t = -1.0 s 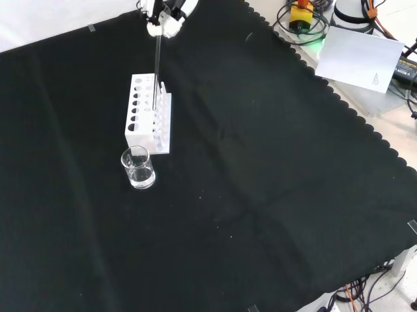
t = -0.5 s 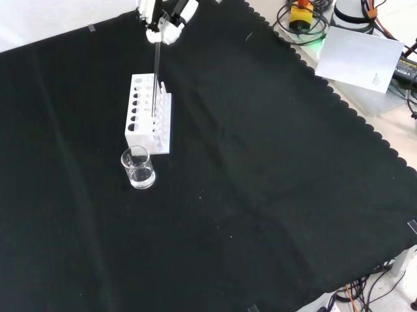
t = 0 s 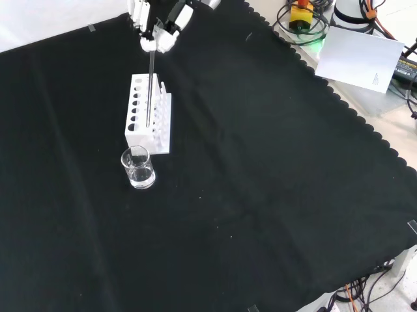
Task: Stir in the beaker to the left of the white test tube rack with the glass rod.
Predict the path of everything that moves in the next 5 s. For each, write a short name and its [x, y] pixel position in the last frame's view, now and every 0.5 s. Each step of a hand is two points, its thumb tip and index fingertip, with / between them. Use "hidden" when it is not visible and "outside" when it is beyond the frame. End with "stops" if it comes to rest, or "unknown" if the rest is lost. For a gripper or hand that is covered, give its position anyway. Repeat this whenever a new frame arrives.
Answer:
glass stirring rod: [151, 77] [138, 99] [130, 113] [131, 116] [131, 119] [128, 124] [126, 127] [135, 127] [136, 135] [132, 136] [136, 128]
white five-fingered robot hand: [160, 46]/[148, 46] [147, 67]/[134, 68] [136, 81]/[122, 83] [136, 85]/[123, 87] [135, 89]/[123, 92] [131, 96]/[119, 100] [128, 101]/[116, 105] [136, 101]/[125, 105] [137, 109]/[126, 113] [133, 111]/[122, 115] [137, 103]/[126, 106]

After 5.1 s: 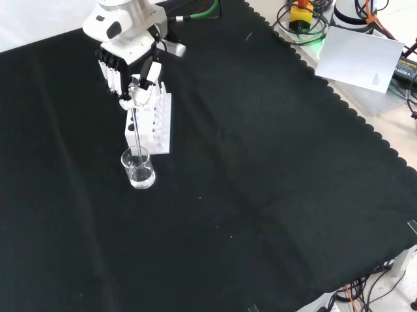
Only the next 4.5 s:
glass stirring rod: [136, 126] [137, 139] [132, 136] [138, 135] [141, 135] [133, 139] [131, 133] [137, 133] [136, 138] [132, 137]
white five-fingered robot hand: [138, 101]/[127, 105] [139, 114]/[128, 118] [133, 111]/[122, 114] [141, 110]/[129, 114] [145, 110]/[133, 114] [135, 114]/[124, 117] [133, 107]/[122, 111] [139, 107]/[128, 111] [137, 112]/[126, 116] [133, 111]/[122, 115]

